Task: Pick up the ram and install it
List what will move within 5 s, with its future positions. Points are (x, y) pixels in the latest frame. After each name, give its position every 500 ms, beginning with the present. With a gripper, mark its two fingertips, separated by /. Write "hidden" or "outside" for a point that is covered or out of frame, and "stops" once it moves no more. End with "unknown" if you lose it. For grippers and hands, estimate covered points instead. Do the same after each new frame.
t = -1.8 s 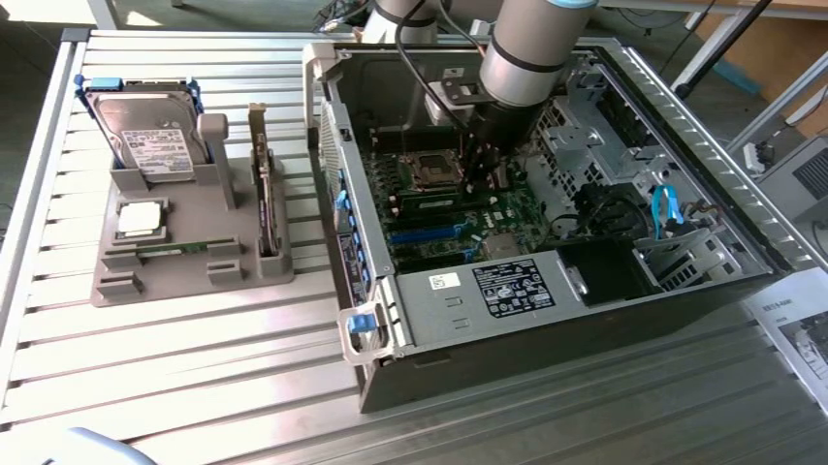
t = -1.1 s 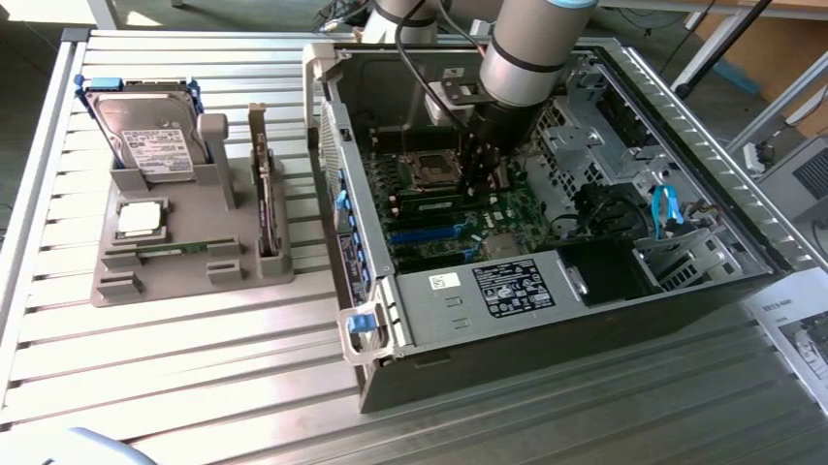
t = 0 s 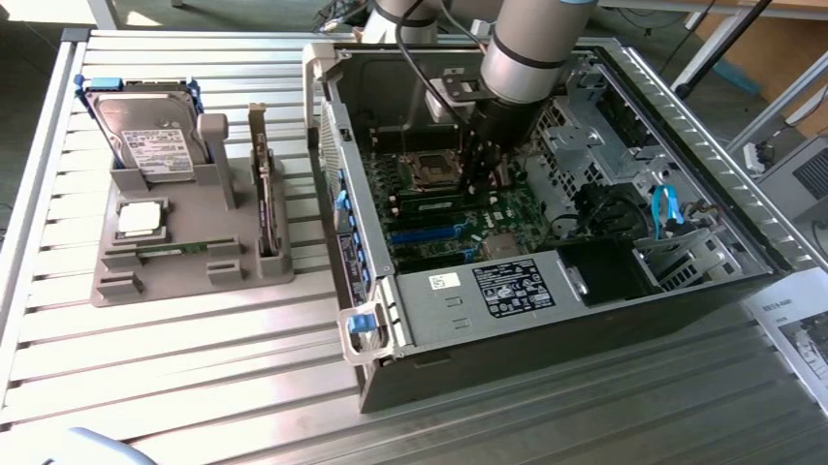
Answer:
black robot gripper: (463, 192)/(464, 198) (464, 191)/(465, 196) (465, 187)/(467, 193) (467, 182)/(470, 189) (469, 179)/(471, 185) (470, 175)/(473, 182) (472, 171)/(474, 178) (474, 167)/(476, 173) (476, 162)/(478, 169) (478, 157)/(481, 164) (480, 153)/(483, 159)

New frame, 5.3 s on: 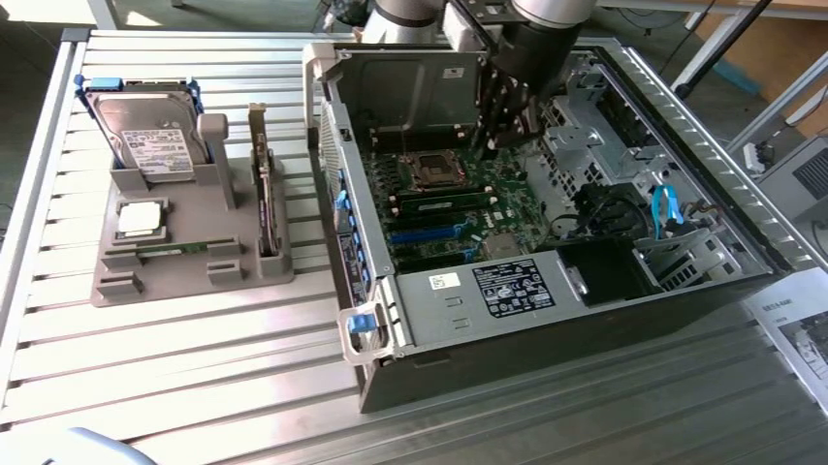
black robot gripper: (481, 150)/(484, 156) (484, 145)/(486, 151) (485, 140)/(488, 146) (487, 136)/(490, 142) (488, 134)/(491, 140) (490, 130)/(493, 136) (491, 128)/(494, 134) stops

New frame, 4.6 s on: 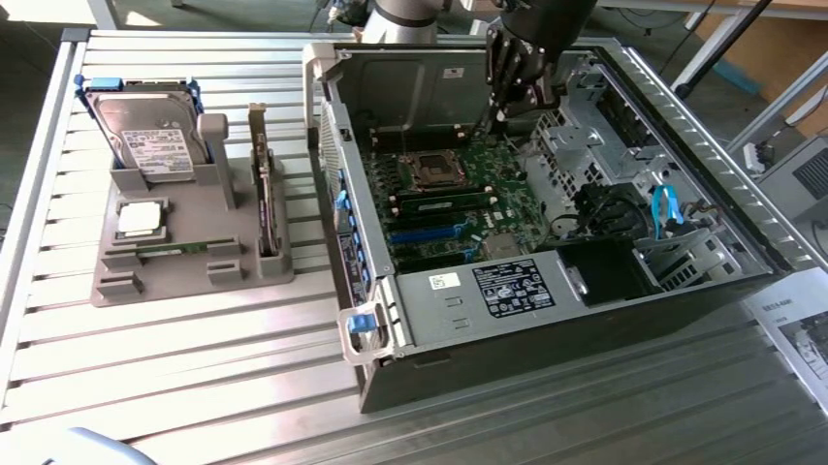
black robot gripper: (492, 125)/(494, 129) (492, 125)/(494, 129) (492, 125)/(495, 129) (493, 125)/(495, 129) (502, 125)/(504, 129) (511, 125)/(514, 129) (517, 125)/(519, 129) stops

